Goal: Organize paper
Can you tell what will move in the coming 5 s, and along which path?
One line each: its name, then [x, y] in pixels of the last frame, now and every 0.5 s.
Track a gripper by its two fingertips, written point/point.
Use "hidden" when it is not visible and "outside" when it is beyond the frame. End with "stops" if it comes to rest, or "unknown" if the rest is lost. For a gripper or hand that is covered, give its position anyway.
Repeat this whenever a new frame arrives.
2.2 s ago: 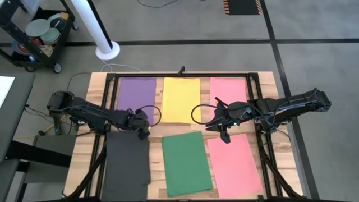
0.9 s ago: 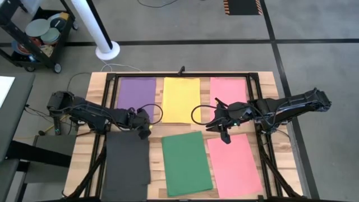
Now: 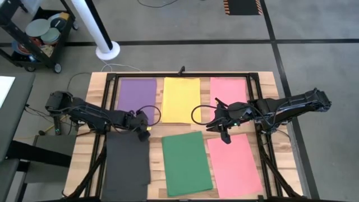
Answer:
robot's left gripper: [144, 127]/[144, 127] [145, 133]/[145, 133] [148, 137]/[148, 137] [141, 158]/[141, 158] [138, 156]/[138, 156] [150, 138]/[150, 138] [153, 133]/[153, 133] [151, 128]/[151, 128] [153, 126]/[153, 126] [149, 130]/[149, 130] [149, 129]/[149, 129]

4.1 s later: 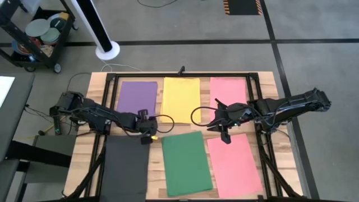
black paper stack: [126, 168] [126, 168] [126, 168] [126, 168] [126, 168] [126, 168] [127, 164] [127, 160] stops
robot's left gripper: [152, 125]/[152, 125] [149, 130]/[149, 130] [150, 128]/[150, 128] [151, 125]/[151, 125] [151, 146]/[151, 146] [133, 158]/[133, 158] [136, 149]/[136, 149] [136, 148]/[136, 148] [143, 151]/[143, 151] [150, 148]/[150, 148] [155, 149]/[155, 149]

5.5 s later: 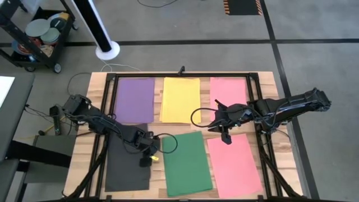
robot's left gripper: [154, 153]/[154, 153] [150, 158]/[150, 158] [149, 159]/[149, 159] [136, 175]/[136, 175] [131, 184]/[131, 184] [128, 194]/[128, 194] [132, 188]/[132, 188] [136, 193]/[136, 193] [140, 198]/[140, 198] [144, 193]/[144, 193] [145, 191]/[145, 191]
robot's right gripper: [208, 130]/[208, 127] [208, 130]/[208, 127] [208, 130]/[208, 127] [208, 130]/[208, 127] [208, 130]/[208, 127] [208, 130]/[208, 127] [208, 131]/[208, 128] [208, 131]/[208, 128] [191, 130]/[191, 128] [168, 123]/[168, 123] [157, 121]/[157, 121]

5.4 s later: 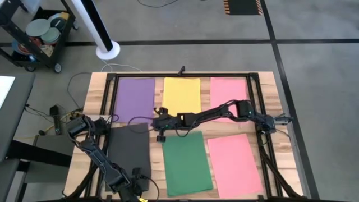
robot's left gripper: [145, 191]/[145, 191] [138, 198]/[138, 198] [146, 191]/[146, 191] [144, 150]/[144, 150] [142, 127]/[142, 127] [144, 120]/[144, 120] [144, 121]/[144, 121] [145, 124]/[145, 124] [145, 129]/[145, 129] [151, 135]/[151, 135] [160, 141]/[160, 141]
robot's right gripper: [152, 124]/[152, 124] [147, 129]/[147, 129] [154, 128]/[154, 128] [164, 146]/[164, 146] [159, 146]/[159, 146] [155, 146]/[155, 146] [158, 148]/[158, 148] [158, 148]/[158, 148] [158, 147]/[158, 147] [162, 145]/[162, 145] [181, 143]/[181, 143]

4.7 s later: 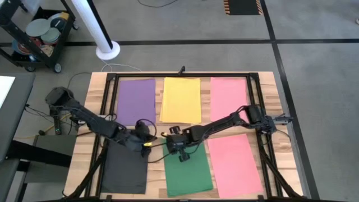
pink paper: [229, 100] [229, 100] [229, 100] [229, 100] [229, 100] [228, 100] [231, 135] [234, 150] [233, 162] stops
robot's left gripper: [155, 138]/[155, 138] [160, 142]/[160, 142] [163, 131]/[163, 131] [164, 125]/[164, 125] stops
robot's right gripper: [172, 146]/[172, 146] [193, 136]/[193, 136] [216, 121]/[216, 121] [216, 122]/[217, 118] [213, 120]/[214, 116] [215, 115]/[215, 115] [222, 144]/[222, 144] [229, 171]/[229, 171] [225, 183]/[225, 183] stops

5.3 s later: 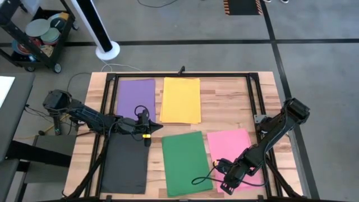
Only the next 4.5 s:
robot's left gripper: [163, 126]/[163, 126] [163, 126]/[163, 126] [163, 126]/[163, 126] [163, 126]/[163, 126] [163, 127]/[163, 127] [163, 127]/[163, 127] [163, 127]/[163, 127] [163, 127]/[163, 127] [159, 126]/[159, 126] [144, 114]/[144, 114]
robot's right gripper: [227, 185]/[228, 183] [226, 186]/[228, 181] [211, 154]/[211, 153] [204, 140]/[204, 140] [209, 139]/[209, 139] [212, 138]/[212, 138] [207, 147]/[207, 147] [215, 158]/[215, 158] [214, 149]/[214, 149] [218, 119]/[218, 119]

